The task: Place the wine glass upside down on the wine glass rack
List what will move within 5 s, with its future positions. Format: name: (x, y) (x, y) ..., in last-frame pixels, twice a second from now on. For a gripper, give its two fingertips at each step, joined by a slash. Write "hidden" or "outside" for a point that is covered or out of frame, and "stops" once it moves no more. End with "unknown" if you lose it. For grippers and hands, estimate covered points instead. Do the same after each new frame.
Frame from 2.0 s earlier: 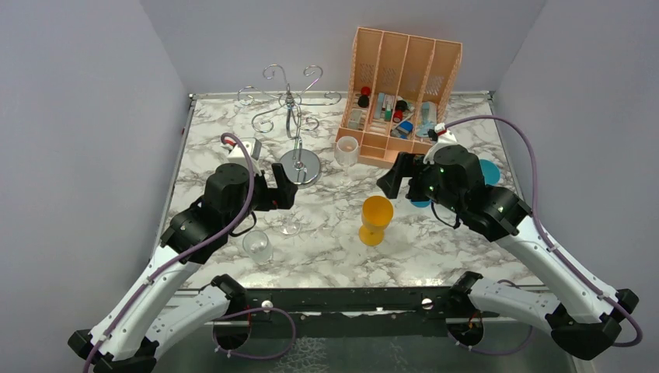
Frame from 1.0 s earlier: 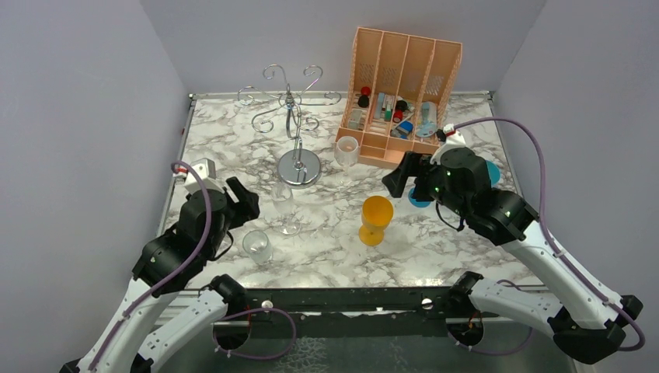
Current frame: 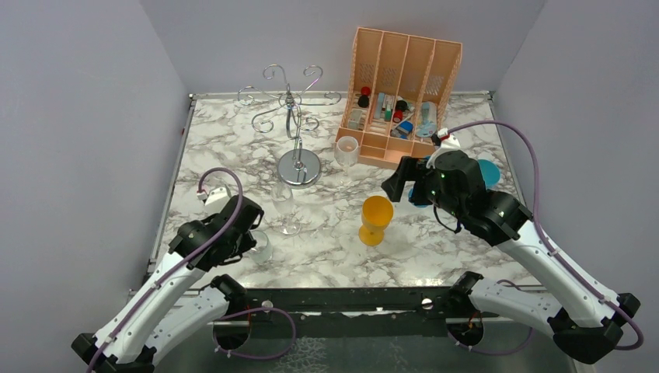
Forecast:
clear wide wine glass: (257, 248) (258, 248) (260, 247) (264, 246) (268, 224) (286, 199) (300, 194) (312, 201) stops
robot's left gripper: (240, 243)/(248, 240) (243, 249)/(252, 245) (249, 249)/(253, 248) (253, 248)/(253, 248) (253, 225)/(253, 225) (268, 196)/(268, 196) (281, 188)/(281, 188) (293, 193)/(293, 193) (297, 186)/(297, 186) (300, 180)/(300, 180) (284, 171)/(305, 172)
robot's right gripper: (384, 183)/(414, 184) (386, 185)/(416, 185) (388, 186)/(419, 185) (390, 184)/(421, 182) (388, 176)/(417, 170) (378, 176)/(402, 158) (347, 213)/(351, 186) (334, 208)/(336, 183) (331, 205)/(331, 197) (327, 213)/(327, 210) (326, 218)/(326, 217)

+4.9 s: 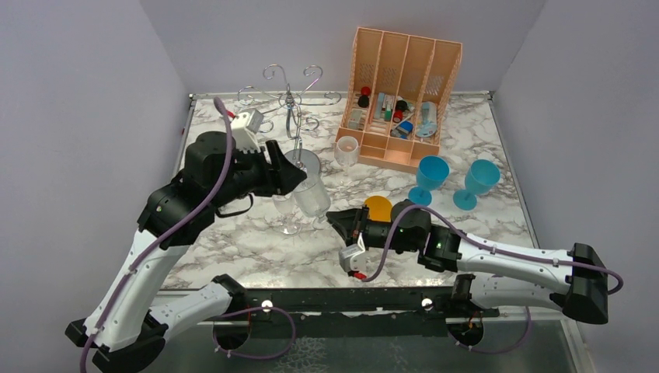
clear wide wine glass: (313, 199) (316, 195) (318, 193) (329, 192) (324, 193) (321, 195) (312, 191) (297, 182) (283, 174) (264, 167) (233, 154)
robot's left gripper: (288, 173)/(305, 174) (265, 162)/(294, 171) (277, 168)/(300, 186) (296, 184)/(308, 194) (311, 193)/(317, 198) (316, 196)/(317, 196) (316, 199)/(316, 199) (311, 186)/(311, 186) (290, 165)/(290, 165) (273, 156)/(273, 156) (252, 145)/(252, 145)
robot's right gripper: (325, 217)/(325, 216) (325, 219)/(325, 218) (319, 218)/(320, 217) (327, 208)/(328, 208) (323, 207)/(323, 206) (319, 208)/(320, 207) (323, 205)/(330, 200) (341, 204)/(351, 196) (359, 201)/(369, 194) (366, 200)/(377, 192) (373, 198)/(384, 190)

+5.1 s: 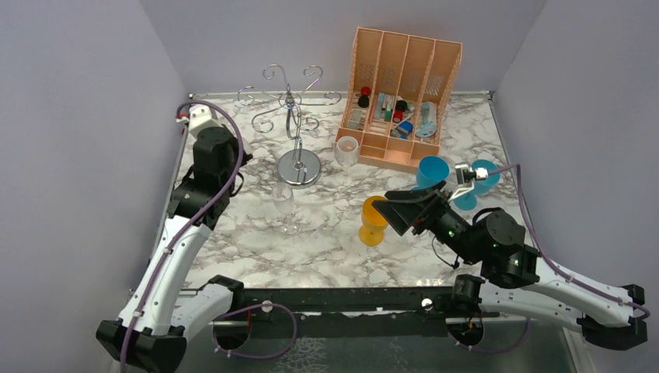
clear wide wine glass: (227, 151) (227, 130) (238, 127) (244, 124) (248, 120) (251, 117) (252, 117) (251, 116) (250, 114) (246, 112) (242, 111)
robot's left gripper: (238, 141)/(238, 141) (233, 119)/(233, 119) (249, 112)/(249, 112) (249, 108)/(249, 108) (253, 104)/(253, 104) (252, 103)/(252, 103) (253, 100)/(253, 100) (250, 99)/(250, 99) (248, 96)/(248, 96) (242, 95)/(242, 95) (235, 93)/(235, 93)
robot's right gripper: (374, 199)/(385, 191) (384, 197)/(396, 188) (387, 196)/(400, 188) stops

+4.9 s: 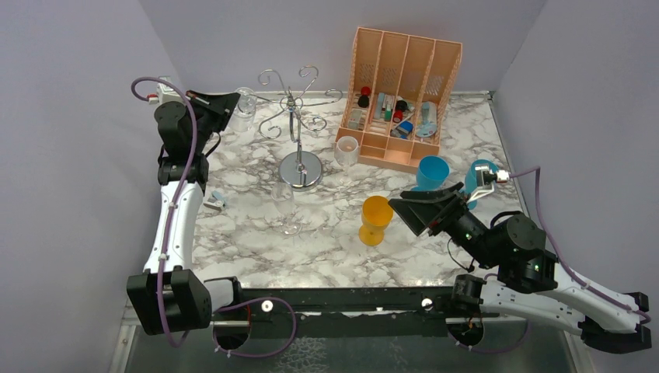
clear wide wine glass: (242, 111) (242, 112) (244, 116) (249, 121) stops
robot's left gripper: (235, 93)/(235, 93) (236, 95)/(236, 95) (238, 99)/(238, 99) (242, 105)/(242, 104) (244, 110)/(245, 106) (244, 119)/(246, 112) (241, 141)/(249, 130) (255, 177)/(267, 170) (237, 181)/(252, 176) (217, 182)/(236, 176) (214, 185)/(234, 179)
robot's right gripper: (390, 198)/(401, 191) (390, 198)/(401, 191) (388, 198)/(399, 191) (385, 198)/(397, 192) (384, 199)/(395, 193) (381, 200)/(393, 195) (380, 201)/(399, 197) (359, 207)/(380, 199) (301, 208)/(314, 198) (269, 203)/(281, 193) (267, 203)/(276, 194)

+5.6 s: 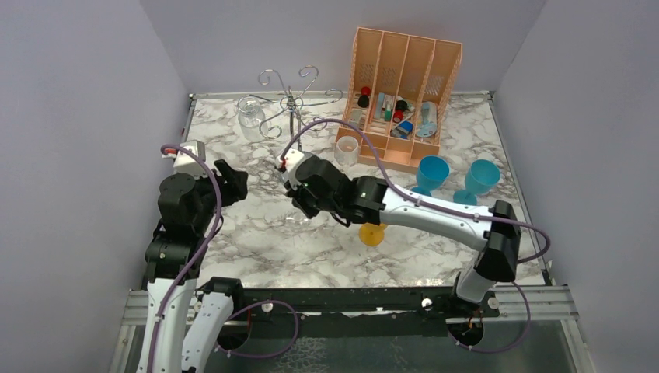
clear champagne flute: (291, 200) (317, 169) (330, 172) (331, 175) (330, 177) (329, 180) stops
robot's left gripper: (226, 176)/(246, 172) (271, 167)/(285, 176) (294, 194)/(299, 214) (298, 196)/(300, 216) (298, 192)/(300, 211) (299, 196)/(299, 214) (298, 207)/(298, 215) (299, 212)/(299, 218) (300, 226)/(300, 231) stops
robot's right gripper: (295, 202)/(295, 201) (330, 157)/(330, 156) (345, 161)/(346, 160) (344, 164)/(344, 163) (346, 160)/(347, 159) (346, 168)/(346, 167) (344, 162)/(344, 161) (341, 161)/(342, 153) (339, 155)/(339, 150) (340, 157)/(338, 154) (348, 148)/(345, 143)

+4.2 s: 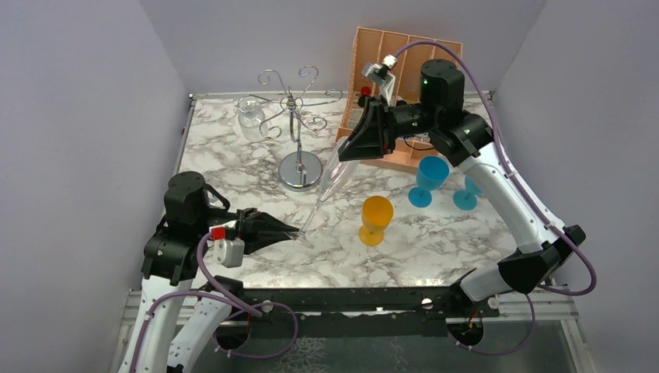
clear champagne flute: (327, 189) (327, 185) (328, 183) (327, 175) (310, 137) (264, 84) (231, 57) (202, 55) (191, 67) (204, 79) (215, 87)
robot's left gripper: (300, 231)/(299, 234) (299, 232)/(299, 235) (300, 231)/(299, 234) (300, 225)/(300, 227) (296, 198)/(296, 200) (277, 130)/(278, 131) (257, 81)/(259, 82) (237, 55)/(239, 55) (223, 70)/(224, 69) (234, 75)/(235, 75) (250, 83)/(250, 82)
robot's right gripper: (339, 157)/(338, 153) (343, 154)/(340, 150) (351, 146)/(347, 138) (357, 141)/(355, 127) (380, 140)/(390, 124) (389, 160)/(401, 144) (395, 169)/(407, 151) (395, 176)/(404, 158) stops

